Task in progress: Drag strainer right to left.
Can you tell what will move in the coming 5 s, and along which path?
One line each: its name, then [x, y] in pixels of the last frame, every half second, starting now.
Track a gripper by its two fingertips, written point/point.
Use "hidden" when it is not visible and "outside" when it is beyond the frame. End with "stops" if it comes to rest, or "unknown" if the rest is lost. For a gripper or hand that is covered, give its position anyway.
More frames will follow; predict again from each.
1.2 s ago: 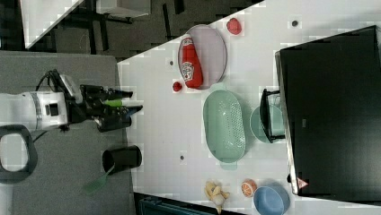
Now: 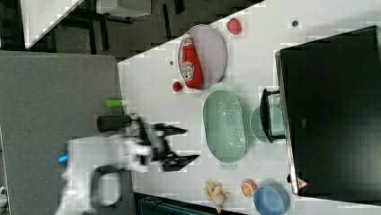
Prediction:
green oval strainer: [224, 127] [224, 127] [222, 127] [218, 127] [214, 127] [206, 127] [196, 128] [183, 131] [174, 132] [167, 131] [162, 134]
black two-finger gripper: [187, 131]/[199, 156] [202, 118]/[211, 142] [209, 113]/[215, 136] [208, 115]/[214, 138] [208, 118]/[213, 140] [201, 117]/[205, 139] [191, 117]/[194, 138] [181, 121]/[183, 141] [172, 122]/[173, 141] [164, 120]/[165, 139] [162, 124]/[162, 143]

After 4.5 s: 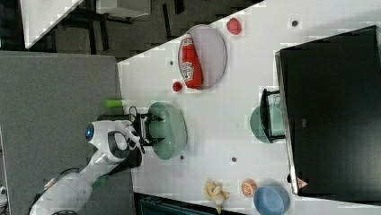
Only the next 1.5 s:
green oval strainer: [167, 131] [162, 133] [160, 134] [158, 134]
black two-finger gripper: [164, 119]/[165, 138] [162, 124]/[163, 143] [160, 126]/[161, 144] [158, 126]/[160, 144]

